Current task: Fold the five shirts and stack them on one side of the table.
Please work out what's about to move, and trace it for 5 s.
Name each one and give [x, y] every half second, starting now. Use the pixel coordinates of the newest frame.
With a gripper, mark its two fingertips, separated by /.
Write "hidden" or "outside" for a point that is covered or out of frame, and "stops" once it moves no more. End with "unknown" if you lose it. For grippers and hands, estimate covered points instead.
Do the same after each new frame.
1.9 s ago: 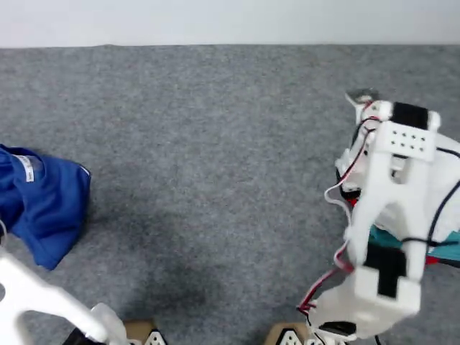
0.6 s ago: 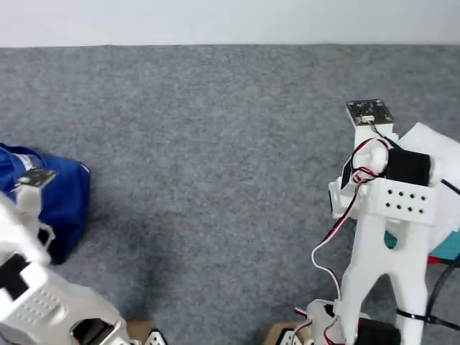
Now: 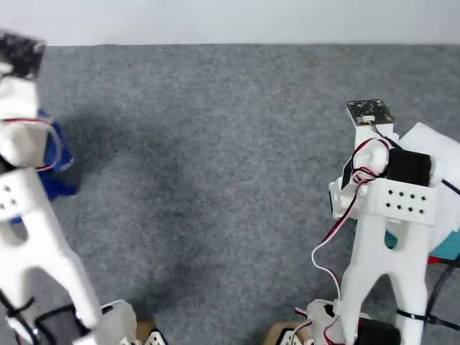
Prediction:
blue printed T-shirt: [34, 167] [135, 167] [192, 170] [183, 178] [178, 182] [178, 182] [178, 183] [176, 183] [175, 183] [170, 180] [156, 183]
left gripper: [42, 124]/[36, 122] [104, 110]/[98, 107] [129, 117]/[124, 113] [99, 155]/[93, 152] [80, 178]/[75, 175] [80, 178]/[75, 175] [80, 176]/[74, 174] [78, 175]/[72, 173] [76, 177]/[70, 175] [72, 176]/[67, 174] [57, 194]/[52, 192]
right gripper: [339, 200]/[354, 197] [336, 209]/[352, 205] [302, 215]/[317, 209] [221, 216]/[233, 207] [164, 216]/[176, 204] [155, 213]/[167, 201] [168, 209]/[178, 199] [164, 210]/[172, 202] [168, 208]/[174, 202] [171, 190]/[175, 186] [193, 164]/[198, 159]

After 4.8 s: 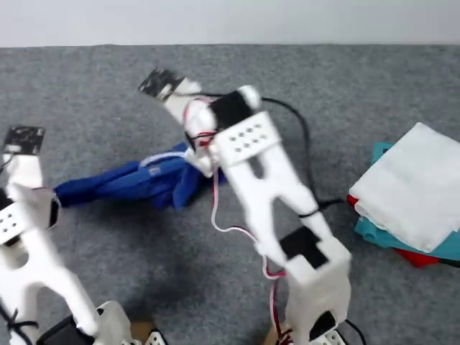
blue printed T-shirt: [160, 179] [149, 188] [139, 198] [134, 199] [133, 198] [132, 197] [168, 197] [191, 198] [191, 197] [191, 197] [191, 201]
left gripper: [57, 194]/[52, 192] outside outside [9, 241]/[1, 231] [15, 244]/[1, 231] [17, 243]/[2, 231] [66, 225]/[45, 211] [105, 219]/[82, 205] [127, 234]/[108, 221] [149, 249]/[134, 237] [122, 224]/[111, 216]
right gripper: [196, 161]/[201, 157] [187, 169]/[195, 161] [178, 178]/[189, 166] [142, 202]/[153, 188] [128, 215]/[132, 208] [134, 193]/[138, 188] [176, 172]/[180, 168] [203, 158]/[207, 153] [210, 153]/[214, 149] [216, 149]/[221, 144] [245, 147]/[253, 139]

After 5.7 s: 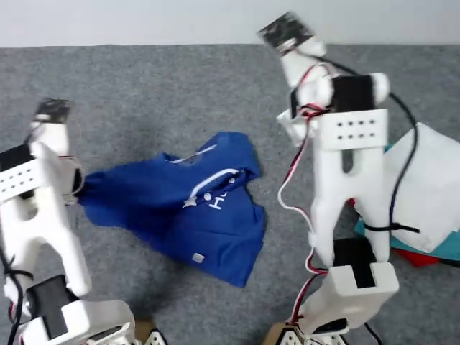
blue printed T-shirt: [191, 207] [180, 207] [177, 207] [177, 207] [176, 207] [173, 200] [190, 169] [217, 180] [229, 186] [236, 188] [232, 177]
left gripper: [84, 188]/[78, 186] [68, 194]/[62, 192] [70, 197]/[65, 195] [70, 197]/[65, 195] [70, 197]/[64, 195] [67, 195]/[61, 193] [60, 159]/[55, 156] [77, 193]/[57, 180] [116, 215]/[100, 201] [159, 228]/[154, 217] [145, 187]/[140, 179]
right gripper: [286, 144]/[299, 131] [230, 219]/[243, 205] [194, 271]/[207, 257] [198, 275]/[211, 261] [193, 268]/[201, 260] [200, 243]/[204, 238] [270, 150]/[274, 145] [306, 118]/[310, 113] [307, 117]/[311, 112] [302, 120]/[306, 115] [312, 113]/[316, 108]

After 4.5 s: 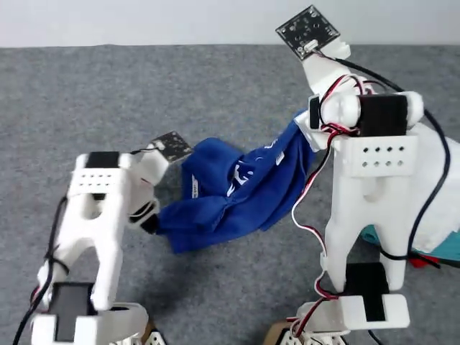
blue printed T-shirt: [236, 188] [232, 177] [227, 165] [221, 136] [187, 129] [178, 222] [189, 216] [205, 185] [208, 186] [207, 196] [207, 203]
left gripper: [159, 228]/[154, 217] [145, 187]/[140, 179] [132, 147]/[126, 141] [97, 78]/[91, 74] [25, 52]/[14, 50] [22, 140]/[10, 139] [69, 125]/[59, 123] [128, 84]/[121, 81] [137, 101]/[131, 97] [134, 132]/[128, 128] [133, 185]/[129, 180]
right gripper: [302, 120]/[306, 115] [312, 113]/[316, 108] [321, 106]/[326, 101] [338, 82]/[343, 77] [336, 87]/[343, 80] [320, 159]/[327, 152] [311, 141]/[316, 135] [303, 101]/[307, 96] [301, 112]/[305, 107] [302, 136]/[305, 131] [302, 162]/[305, 157]

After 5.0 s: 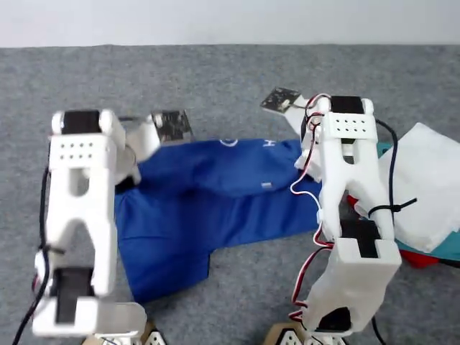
blue printed T-shirt: [207, 203] [211, 211] [212, 214] [213, 215] [214, 217] [214, 214] stops
left gripper: [133, 185]/[129, 180] [129, 241]/[126, 236] [133, 275]/[131, 265] [131, 242]/[125, 231] [130, 210]/[120, 197] [128, 195]/[119, 186] [120, 185]/[109, 176] [77, 200]/[64, 189] [13, 234]/[1, 223] [12, 241]/[1, 229] [7, 238]/[0, 230]
right gripper: [302, 162]/[305, 157] [321, 186]/[324, 181] [331, 206]/[334, 198] [312, 188]/[318, 180] [292, 171]/[301, 161] [287, 159]/[294, 152] [283, 147]/[292, 139] [253, 159]/[264, 149] [209, 189]/[220, 177] [181, 277]/[190, 261] [170, 303]/[175, 285]

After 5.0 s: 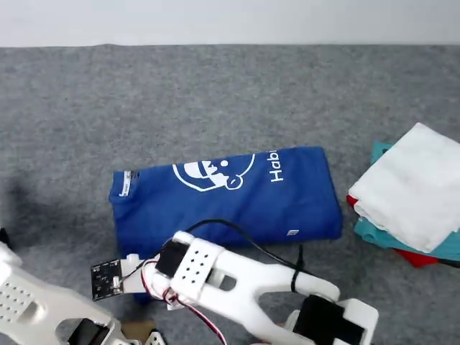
blue printed T-shirt: [214, 212] [214, 212] [217, 210] [219, 207] [222, 204] [224, 201] [226, 200] stops
right gripper: [170, 303]/[175, 285] [170, 295]/[174, 286] [169, 266]/[172, 258] [167, 236]/[170, 231] [163, 220]/[166, 214] [158, 203]/[161, 198] [151, 214]/[159, 200] [175, 203]/[180, 196] [172, 189]/[180, 178] [157, 211]/[165, 198] [172, 199]/[178, 189]

